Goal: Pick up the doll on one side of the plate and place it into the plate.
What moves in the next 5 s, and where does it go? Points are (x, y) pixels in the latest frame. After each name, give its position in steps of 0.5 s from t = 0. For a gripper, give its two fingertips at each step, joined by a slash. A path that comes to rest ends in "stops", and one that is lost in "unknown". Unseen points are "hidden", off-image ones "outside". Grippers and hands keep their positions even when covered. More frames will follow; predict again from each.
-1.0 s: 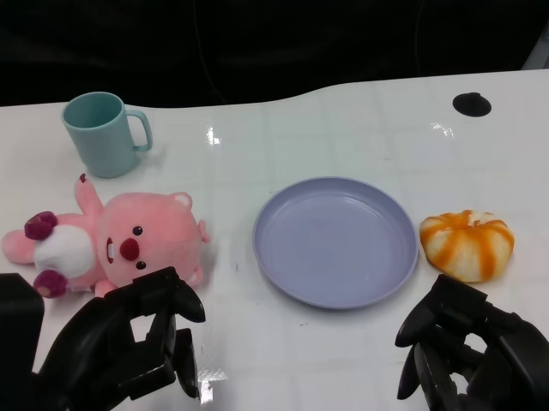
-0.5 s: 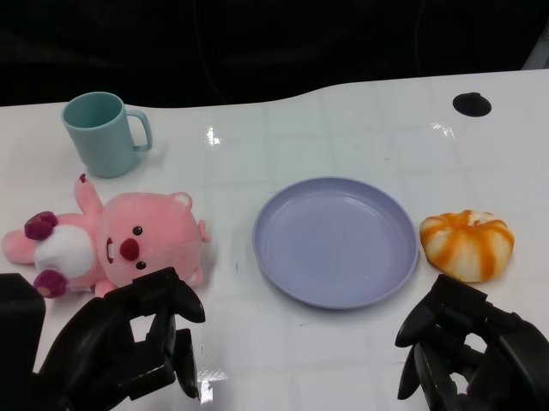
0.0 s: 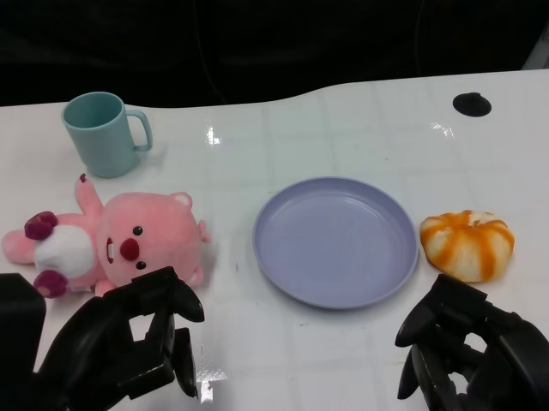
pink plush doll: (115, 245) (115, 245) (115, 245) (115, 245) (115, 245) (115, 245) (112, 237) (115, 232) (121, 230) (135, 221) (192, 189)
left gripper: (194, 396)/(202, 321) (210, 356)/(214, 281) (169, 316)/(178, 239) (128, 275)/(142, 197) (93, 270)/(112, 183) (79, 275)/(96, 190) (76, 268)/(97, 207) (83, 264)/(98, 213) (96, 262)/(100, 210) (115, 252)/(112, 199) (170, 219)/(170, 160)
right gripper: (400, 398)/(397, 344) (400, 398)/(396, 344) (398, 398)/(394, 345) (395, 398)/(391, 345) (395, 398)/(391, 345) (395, 397)/(391, 344) (395, 400)/(392, 346) (394, 402)/(391, 348) (392, 404)/(389, 349) (388, 407)/(384, 352) (379, 409)/(373, 358)

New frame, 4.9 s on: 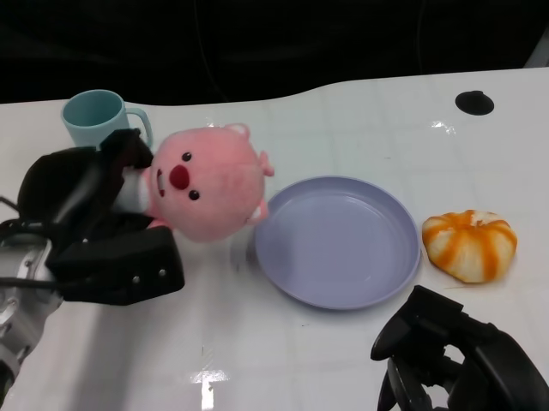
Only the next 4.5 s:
pink plush doll: (172, 190) (270, 184) (332, 197) (338, 208) (330, 220) (324, 224) stops
left gripper: (152, 221)/(150, 162) (244, 210)/(250, 152) (303, 218)/(310, 167) (306, 218)/(319, 169) (290, 222)/(317, 163) (266, 226)/(302, 151) (249, 240)/(276, 162) (233, 275)/(251, 200) (216, 328)/(235, 254) (198, 381)/(218, 308)
right gripper: (379, 409)/(373, 358) (380, 409)/(373, 359) (377, 409)/(371, 360) (375, 409)/(368, 361) (378, 409)/(371, 360) (381, 409)/(375, 359) (381, 409)/(374, 358) (383, 409)/(376, 358) (387, 409)/(380, 359) (391, 409)/(384, 360)

